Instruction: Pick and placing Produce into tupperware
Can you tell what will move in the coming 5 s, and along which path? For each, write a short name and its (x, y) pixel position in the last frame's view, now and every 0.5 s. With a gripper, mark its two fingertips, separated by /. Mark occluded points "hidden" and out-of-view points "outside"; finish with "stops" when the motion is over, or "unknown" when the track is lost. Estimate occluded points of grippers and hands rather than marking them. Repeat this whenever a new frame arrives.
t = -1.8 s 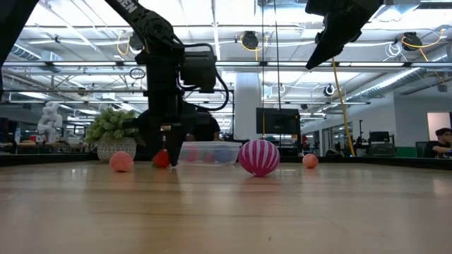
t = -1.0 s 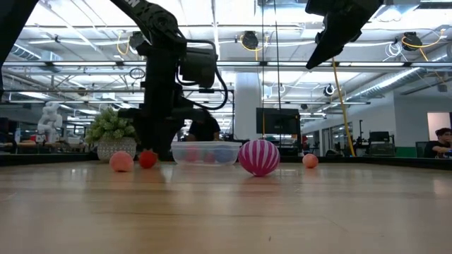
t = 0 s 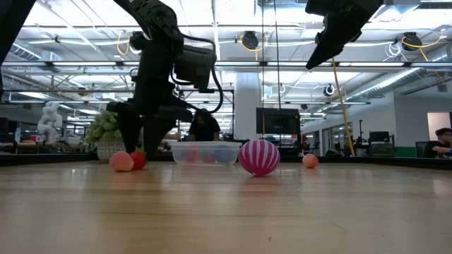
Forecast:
red strawberry: (137, 160) (137, 160) (137, 160) (137, 160) (138, 161) (139, 161) (139, 160) (139, 160) (150, 148) (166, 134) (194, 126)
robot's left gripper: (131, 155)/(147, 160) (131, 156)/(149, 160) (128, 156)/(147, 160) (127, 156)/(146, 161) (125, 166)/(140, 170) (127, 166)/(142, 170) (131, 166)/(147, 170) (136, 166)/(149, 169) (135, 165)/(147, 168) (165, 138)/(176, 140) (193, 130)/(203, 130)

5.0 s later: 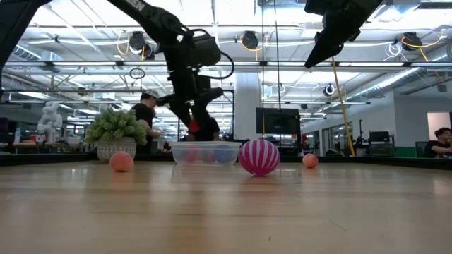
red strawberry: (194, 126) (200, 150) (202, 152) stops
robot's left gripper: (193, 130)/(203, 130) (200, 152)/(210, 152) (202, 153)/(212, 152) (203, 144)/(217, 143) (178, 101)/(188, 98) (153, 97)/(159, 96) (127, 139)/(134, 141) (127, 140)/(134, 143) (116, 150)/(124, 154) (126, 151)/(135, 154) (113, 159)/(121, 165)

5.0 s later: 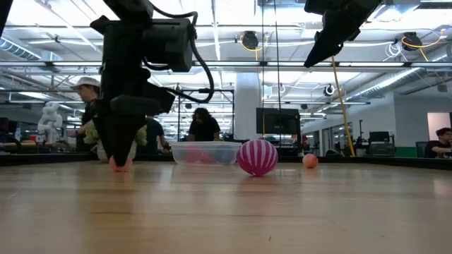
pink-orange peach: (121, 162) (123, 162) (123, 162) (147, 148) (177, 131) (189, 131) (190, 141) (190, 152) (189, 156) stops
robot's left gripper: (113, 159)/(121, 165) (119, 165)/(127, 170) (120, 166)/(125, 169) (135, 146)/(139, 148) (190, 121)/(195, 122) (196, 131)/(202, 131) (195, 148)/(201, 149) (194, 147)/(202, 149) (202, 112)/(213, 110) (233, 104)/(242, 100) (247, 131)/(257, 130)
robot's right gripper: (313, 58)/(309, 64) (312, 58)/(309, 64) (312, 58)/(309, 64) (312, 58)/(309, 64) (314, 60)/(311, 66) (312, 58)/(309, 64) (313, 59)/(310, 65) (312, 58)/(310, 65) (313, 58)/(310, 65) (312, 58)/(309, 64) (308, 68)/(307, 72)

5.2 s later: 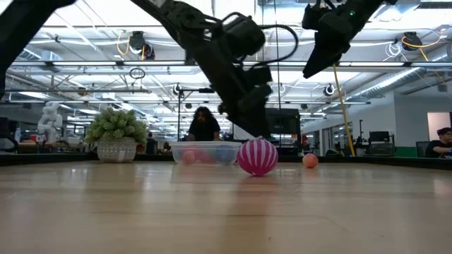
robot's left gripper: (257, 136)/(267, 137) (256, 146)/(265, 150) (256, 148)/(265, 152) (256, 155)/(266, 158) (258, 162)/(268, 166) (259, 165)/(269, 169) (258, 166)/(264, 169) (260, 165)/(266, 167) (264, 155)/(270, 157) (260, 155)/(265, 158) (263, 155)/(269, 157)
robot's right gripper: (307, 71)/(307, 74) (310, 73)/(309, 76) (310, 73)/(309, 76) (310, 73)/(310, 76) (311, 74)/(311, 77) (311, 73)/(311, 76) (311, 73)/(311, 77) (312, 74)/(312, 77) stops

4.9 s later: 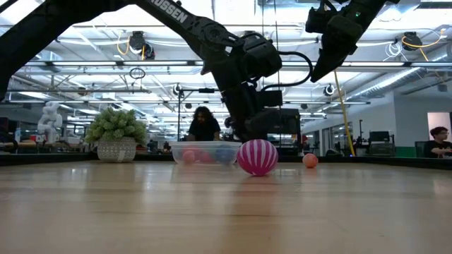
small toy fruit: hidden hidden hidden (266, 165) (266, 165) hidden (204, 119) (203, 137) (202, 147) (203, 149) (204, 151)
robot's left gripper: (261, 156)/(267, 158) (261, 153)/(271, 157) (261, 162)/(271, 166) (264, 167)/(272, 170) (267, 168)/(271, 170) (264, 146)/(268, 149) (215, 124)/(218, 127) (196, 135)/(199, 138) (199, 142)/(202, 145) stops

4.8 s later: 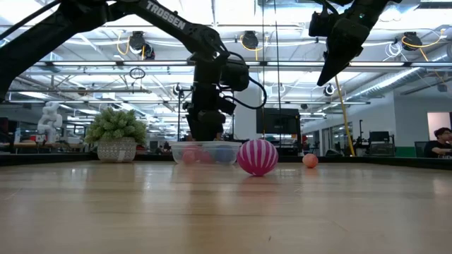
robot's left gripper: (197, 143)/(199, 146) (197, 143)/(200, 146) (199, 143)/(201, 146) (199, 141)/(202, 146) (197, 138)/(202, 146) (208, 85)/(218, 84) (225, 64)/(230, 57) (196, 96)/(199, 101) (158, 75)/(163, 79) (137, 55)/(143, 54) (138, 54)/(144, 52)
robot's right gripper: (322, 79)/(321, 82) (322, 79)/(321, 82) (322, 79)/(321, 82) (323, 78)/(321, 82) (323, 78)/(321, 82) (323, 78)/(321, 82) (323, 78)/(321, 82) (314, 99)/(312, 101) (321, 128)/(319, 128) (311, 138)/(311, 138) (319, 145)/(318, 145)

